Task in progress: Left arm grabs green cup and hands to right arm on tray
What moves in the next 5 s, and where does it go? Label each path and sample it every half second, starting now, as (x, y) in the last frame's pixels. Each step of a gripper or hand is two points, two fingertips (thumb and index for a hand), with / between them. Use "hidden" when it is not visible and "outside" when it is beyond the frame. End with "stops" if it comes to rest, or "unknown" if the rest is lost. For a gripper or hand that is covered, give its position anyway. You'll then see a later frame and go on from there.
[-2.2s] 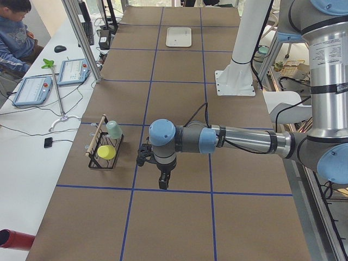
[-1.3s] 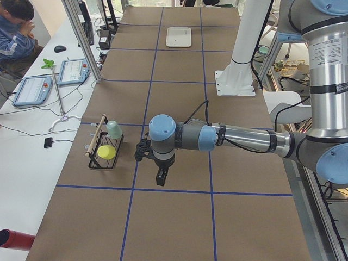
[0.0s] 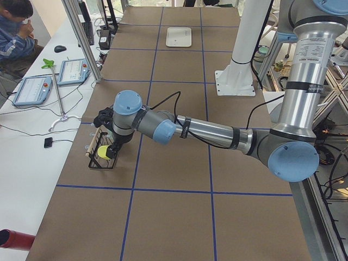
pale green cup: hidden hidden (114, 130) (114, 130) (114, 130) (114, 130) (114, 130) (114, 130) (114, 128) (112, 122) (114, 113)
hand on the left: (28, 23)/(30, 21) outside outside outside outside outside (30, 63)/(31, 66) (16, 61)/(18, 64) (4, 59)/(6, 62) (2, 61)/(4, 64) (4, 62)/(5, 65)
hand on the right: (32, 35)/(33, 38) (32, 34)/(33, 37) (30, 31)/(32, 34) (24, 21)/(25, 21) (18, 12)/(19, 8) (23, 20)/(24, 19) (28, 30)/(30, 32) (30, 34)/(33, 37) stops
robot's left gripper: (114, 156)/(126, 141) (107, 142)/(119, 128) (112, 126)/(122, 113) (113, 126)/(121, 114) (109, 130)/(117, 118) (108, 130)/(116, 120) (110, 133)/(118, 122) (110, 132)/(117, 123) (109, 129)/(115, 122) (105, 125)/(111, 117) (112, 114)/(118, 106)
robot's right gripper: (167, 0)/outside (164, 3)/outside (161, 10)/(158, 6) stops

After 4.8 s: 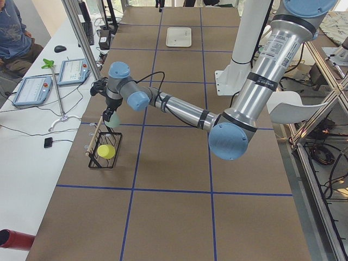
pale green cup: (111, 119) (117, 106) (123, 91) (133, 71) (143, 51) (150, 39) hidden hidden hidden hidden hidden
hand on the left: (2, 62)/(3, 65) (7, 62)/(8, 65) (12, 61)/(13, 65) (18, 58)/(19, 62) (23, 55)/(25, 59) (28, 53)/(29, 58) (30, 54)/(32, 59) stops
hand on the right: (29, 34)/(31, 37) (33, 35)/(35, 38) (36, 36)/(38, 39) (34, 36)/(36, 39) (31, 35)/(34, 39) stops
robot's left gripper: (108, 121)/(114, 112) (115, 107)/(120, 98) (121, 95)/(124, 86) (133, 78)/(134, 68) (144, 56)/(144, 45) (154, 38)/(154, 26) (164, 27)/(164, 14) (171, 22)/(171, 9) (176, 20)/(175, 7) (181, 20)/(180, 7) (182, 18)/(181, 5)
robot's right gripper: (160, 12)/(157, 7) (159, 13)/(156, 9) (155, 17)/(153, 14) (153, 17)/(152, 16) (156, 14)/(155, 18) (161, 10)/(159, 19) (169, 1)/(167, 15) outside/(174, 13) outside/(178, 11) stops

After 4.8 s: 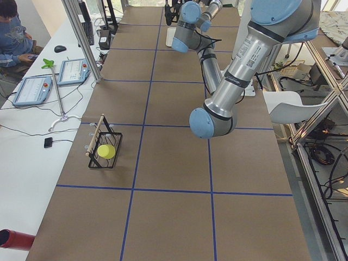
robot's left gripper: (182, 19)/(181, 6) (182, 17)/(181, 4) (181, 18)/(180, 5) (181, 19)/(180, 6) (180, 20)/(179, 7) (180, 20)/(179, 7) (180, 20)/(179, 7) (180, 20)/(179, 7) (180, 22)/(180, 4) (180, 24)/(179, 6) (176, 28)/(176, 11)
robot's right gripper: outside/(178, 10) outside/(178, 10) outside/(178, 10) outside/(177, 11) (177, 3)/(176, 11) (177, 5)/(176, 10) (178, 4)/(177, 9) (177, 5)/(177, 8) (178, 6)/(178, 7) (177, 8)/(177, 9) (165, 16)/(165, 17)

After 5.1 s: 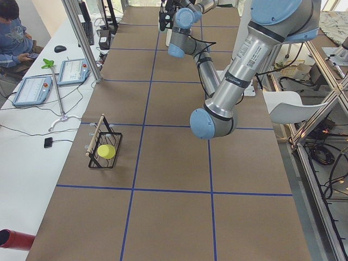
pale green cup: (163, 26) (158, 27) (155, 26) (159, 22) (164, 17) (168, 17) (170, 23) (171, 29) (173, 33) stops
robot's left gripper: (175, 31)/(175, 14) (170, 54)/(171, 38) (160, 81)/(163, 67) (152, 110)/(156, 98) (149, 143)/(154, 131) (155, 181)/(159, 164) (164, 197)/(167, 178) (166, 193)/(168, 173) stops
robot's right gripper: (163, 17)/(163, 18) (156, 25)/(156, 25) (153, 23)/(154, 23) (157, 19)/(157, 19) (165, 17)/(165, 16) (169, 17)/(169, 17) (169, 22)/(169, 22) (172, 31)/(172, 30) (173, 34)/(173, 34) (172, 35)/(172, 32) (172, 29)/(170, 24)

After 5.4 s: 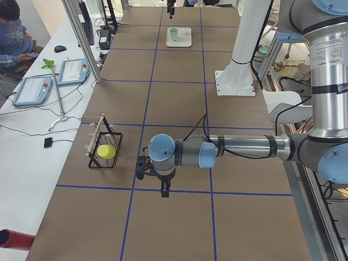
hand on the left: (29, 54)/(32, 58) (29, 54)/(32, 58) (30, 54)/(33, 58) (30, 54)/(33, 58) (30, 54)/(33, 58) (30, 54)/(33, 58) (29, 55)/(32, 58) (28, 55)/(32, 57) (20, 55)/(21, 59) (10, 55)/(8, 61) (15, 54)/(14, 59)
robot's right gripper: (171, 18)/(168, 13) (177, 9)/(174, 4) (183, 7)/(181, 2) stops

